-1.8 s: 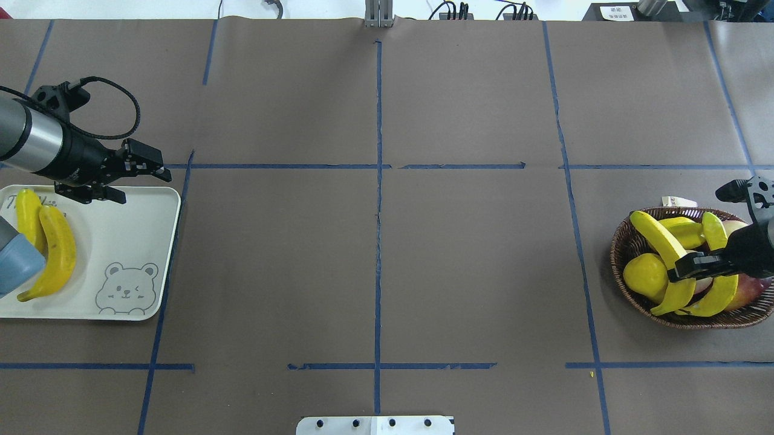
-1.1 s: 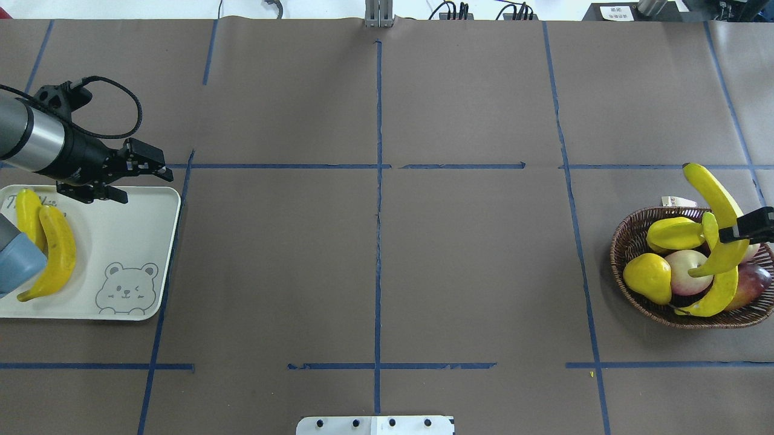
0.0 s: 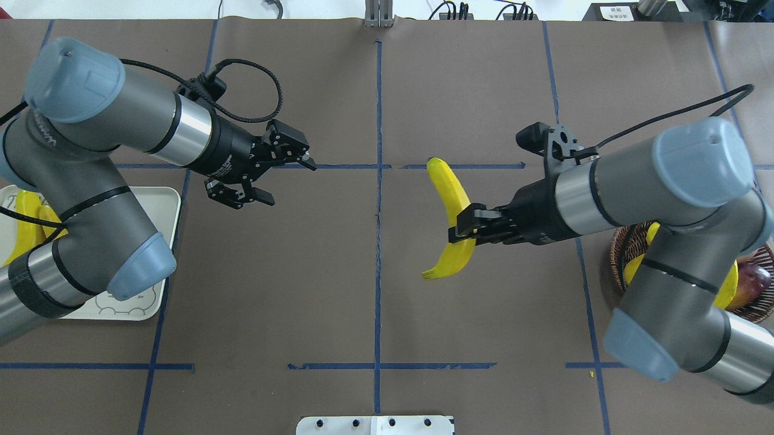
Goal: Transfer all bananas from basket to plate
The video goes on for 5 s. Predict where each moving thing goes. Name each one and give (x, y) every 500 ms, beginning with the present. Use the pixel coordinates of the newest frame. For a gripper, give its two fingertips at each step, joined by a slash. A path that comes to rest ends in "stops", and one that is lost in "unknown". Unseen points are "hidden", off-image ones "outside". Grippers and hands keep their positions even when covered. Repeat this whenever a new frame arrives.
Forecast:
smooth yellow banana: (453, 219) (426, 231) (398, 243) (370, 255) (370, 255) (369, 254) (338, 249) (245, 237) (140, 236) (93, 246) (93, 250)
robot's left gripper: (273, 200)/(312, 168) (327, 209)/(368, 177) (350, 217)/(389, 188) (358, 224)/(392, 200) (368, 223)/(388, 209) (371, 221)/(386, 212) (354, 222)/(369, 212) (245, 210)/(260, 203) (131, 210)/(147, 205) (90, 222)/(106, 217) (68, 222)/(107, 213)
robot's right gripper: (448, 237)/(465, 240) (375, 262)/(395, 264) (361, 272)/(382, 274) (361, 273)/(381, 274) (362, 273)/(382, 275) (352, 271)/(401, 275) (361, 269)/(413, 274) (399, 261)/(449, 267) (435, 249)/(483, 257) (486, 236)/(533, 244) (567, 226)/(613, 227)

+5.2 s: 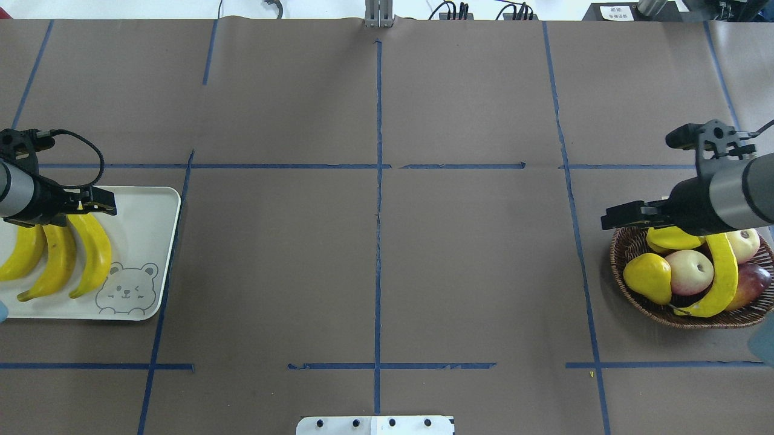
bright yellow banana: (720, 268) (720, 268) (720, 268) (720, 268) (720, 268) (720, 268) (720, 268) (725, 267) (742, 255) (685, 234) (619, 212)
robot's left gripper: (65, 221)/(112, 211) (76, 216)/(123, 205) (84, 213)/(130, 201) (87, 212)/(133, 199) (87, 212)/(133, 198) (87, 211)/(133, 197) (87, 212)/(133, 198) (86, 213)/(132, 199) (85, 213)/(131, 199) (87, 213)/(133, 199) (129, 195)/(172, 179)
robot's right gripper: (603, 224)/(650, 224) (689, 238)/(736, 234) (719, 246)/(757, 254) (713, 252)/(748, 265) (710, 277)/(747, 289) (709, 292)/(747, 302) (706, 295)/(743, 304) (712, 299)/(729, 304) (727, 288)/(742, 294) (734, 276)/(746, 282) (644, 247)/(657, 249)

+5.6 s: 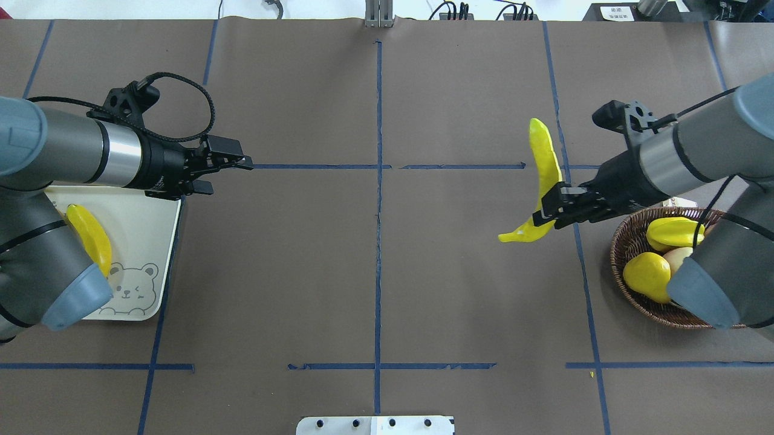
bright yellow banana: (543, 186) (476, 205) (410, 224) (387, 234) (381, 240) (375, 241) (366, 238) (355, 234) (344, 229) (233, 203) (136, 243)
robot's left gripper: (212, 187)/(249, 165) (245, 192)/(280, 168) (275, 201)/(309, 179) (318, 215)/(353, 189) (352, 227)/(388, 201) (365, 236)/(400, 212) (379, 233)/(396, 222) (377, 231)/(392, 222) (352, 215)/(367, 205) (234, 190)/(250, 182) (136, 230)/(153, 223)
robot's right gripper: (532, 221)/(549, 223) (435, 236)/(456, 238) (392, 266)/(415, 268) (376, 278)/(400, 279) (371, 283)/(395, 285) (365, 286)/(389, 287) (364, 290)/(388, 291) (350, 291)/(406, 295) (361, 267)/(420, 273) (408, 203)/(465, 216) (463, 168)/(517, 182)

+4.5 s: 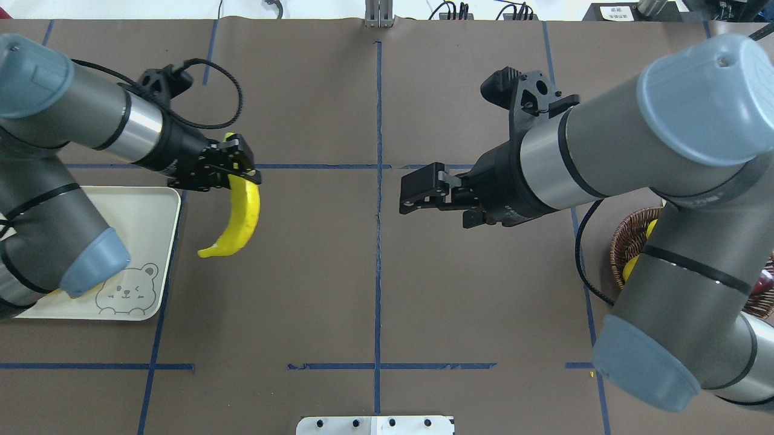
bright yellow banana: (239, 201) (142, 241) (131, 248) stops
robot's left gripper: (243, 189)/(260, 181) (139, 228)/(155, 222) (124, 236)/(141, 229) (105, 230)/(147, 217) (57, 189)/(102, 183) outside outside outside outside stops
robot's right gripper: (405, 206)/(462, 220) (460, 169)/(514, 183) (496, 155)/(548, 166) (545, 148)/(597, 153) (653, 125)/(703, 118) outside outside outside outside outside outside

